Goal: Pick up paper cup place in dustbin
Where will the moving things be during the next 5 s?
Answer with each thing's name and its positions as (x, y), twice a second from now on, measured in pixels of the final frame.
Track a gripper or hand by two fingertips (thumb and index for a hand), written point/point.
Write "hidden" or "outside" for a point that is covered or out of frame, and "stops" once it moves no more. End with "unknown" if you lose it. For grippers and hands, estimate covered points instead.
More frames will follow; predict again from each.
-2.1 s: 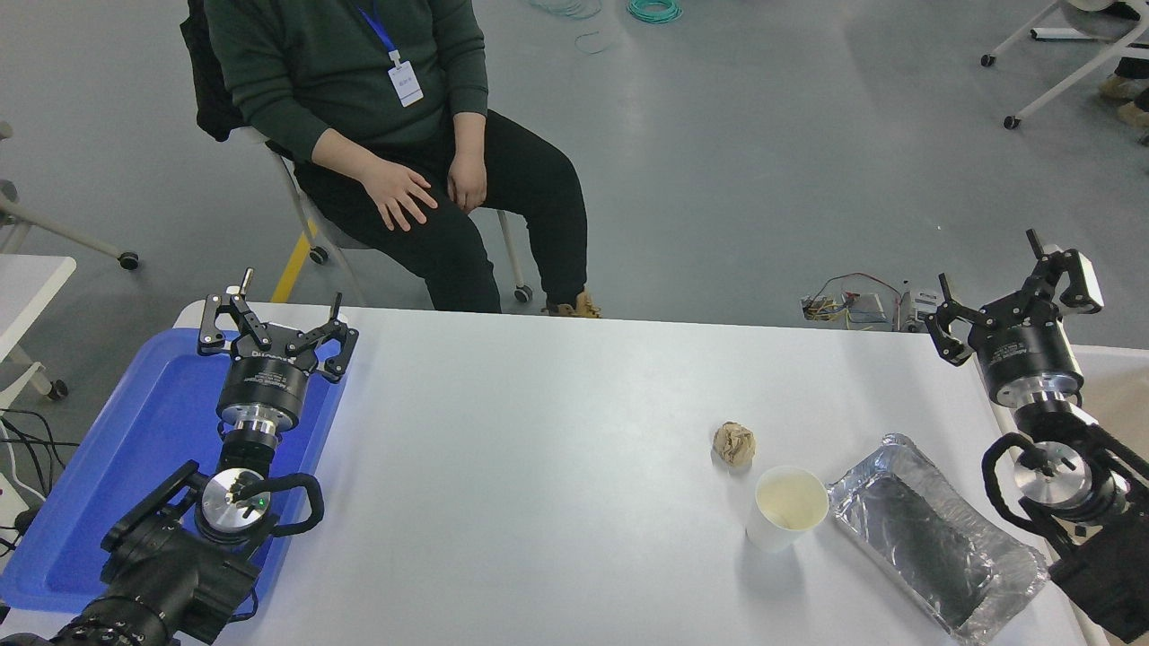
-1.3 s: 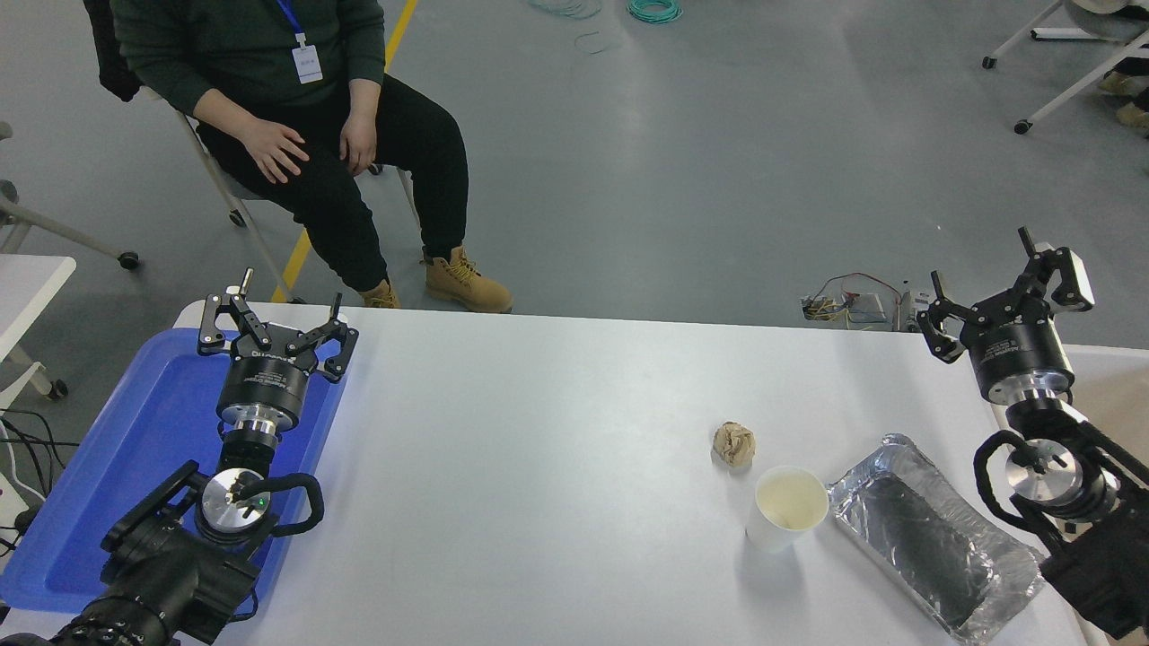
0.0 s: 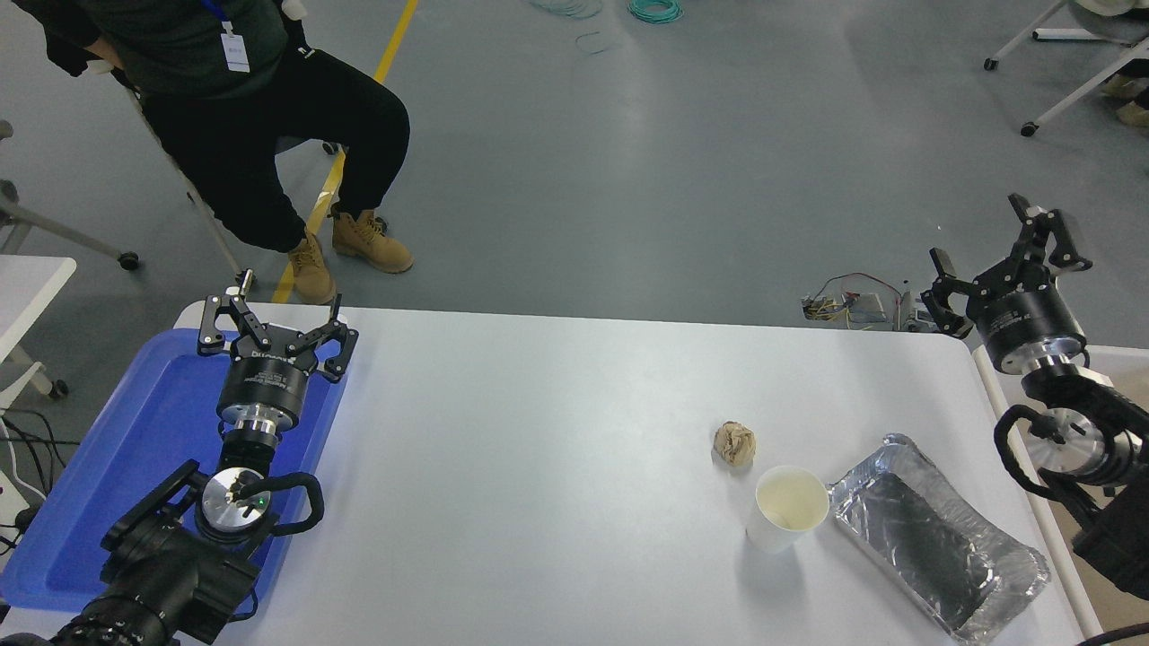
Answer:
left hand: (118, 59)/(124, 70) (234, 81)/(223, 97) (277, 120)/(275, 134) (291, 149)/(290, 165) (288, 148)/(286, 162) (296, 131)/(297, 144) (297, 139)/(300, 150) (293, 140)/(295, 151) (290, 140)/(291, 151) stops
right hand: (284, 11)/(294, 20) (298, 55)/(316, 69) (286, 112)/(295, 128) (287, 124)/(297, 140) (287, 143)/(295, 159) (297, 140)/(306, 157) (297, 141)/(304, 159) (292, 142)/(300, 160) (288, 140)/(297, 158) stops
robot's right gripper: (1011, 199)/(937, 249) (944, 177)/(918, 245) (879, 219)/(915, 274) (853, 276)/(920, 302) (831, 355)/(909, 363) (842, 355)/(933, 364) (854, 345)/(950, 357) (828, 359)/(920, 364) (819, 400)/(906, 401) (806, 446)/(886, 448) (790, 482)/(865, 485)

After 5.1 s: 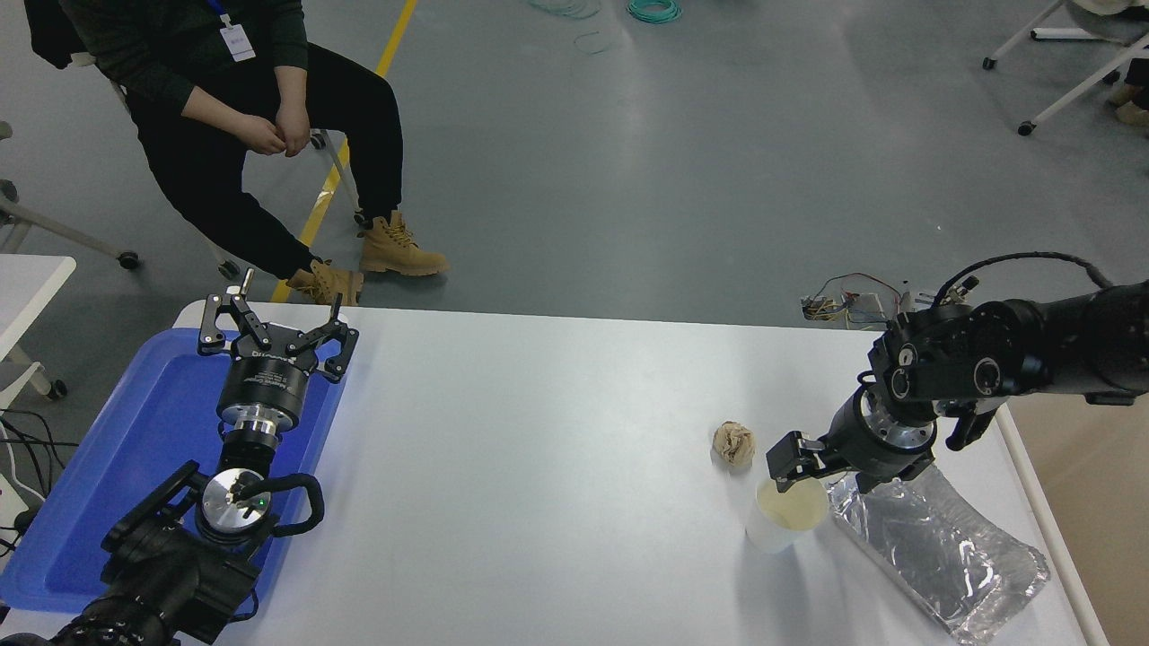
white paper cup: (786, 508) (786, 508) (786, 508) (781, 498) (792, 463) (863, 328) (885, 266) (933, 236) (1030, 232) (1117, 261) hidden
right hand: (280, 138)/(289, 156) (291, 136)/(300, 154) (301, 140)/(312, 160) (298, 142)/(309, 162) (296, 144)/(305, 163) (287, 144)/(296, 163) stops
robot's right gripper: (787, 486)/(862, 488) (778, 502)/(831, 502) (802, 501)/(812, 500) (807, 499)/(807, 499) (824, 460)/(824, 460) (891, 345)/(891, 345) (924, 262)/(924, 262) (937, 246)/(937, 246) (1062, 237)/(1062, 237) outside outside

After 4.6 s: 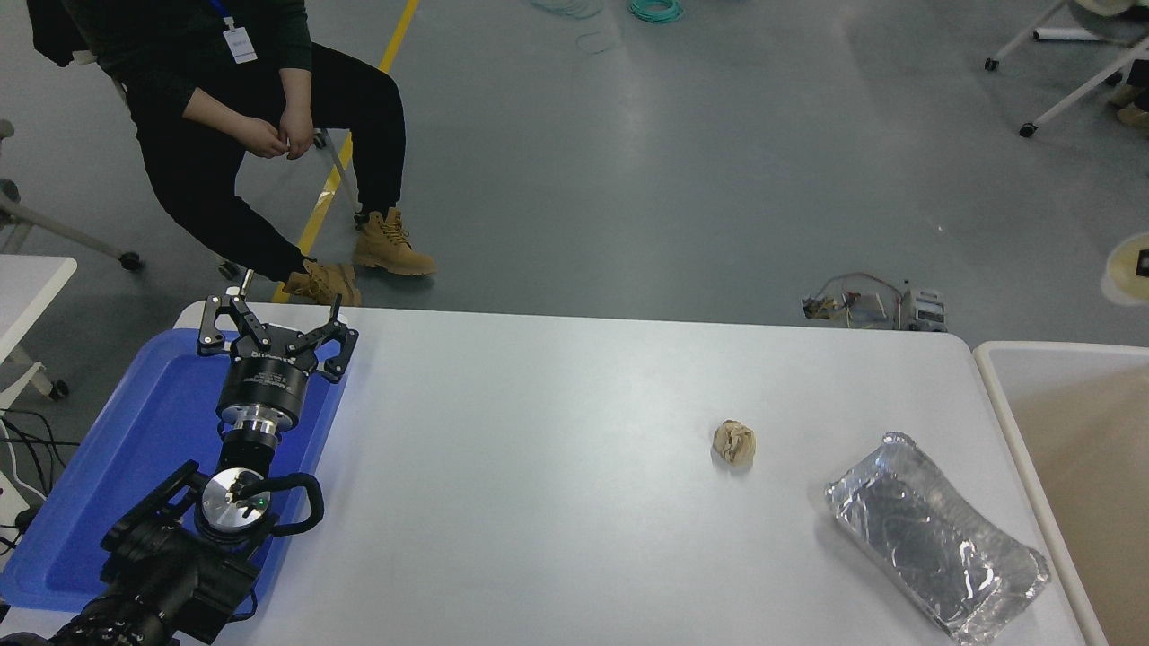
white paper cup: (1135, 269) hidden (1147, 449) (1142, 471) hidden hidden hidden hidden hidden hidden hidden
robot's right gripper: outside outside outside outside outside outside (1109, 313)/outside (1003, 209)/(1088, 223) (922, 196)/(1006, 207) (863, 264)/(950, 268) (855, 333)/(945, 331)

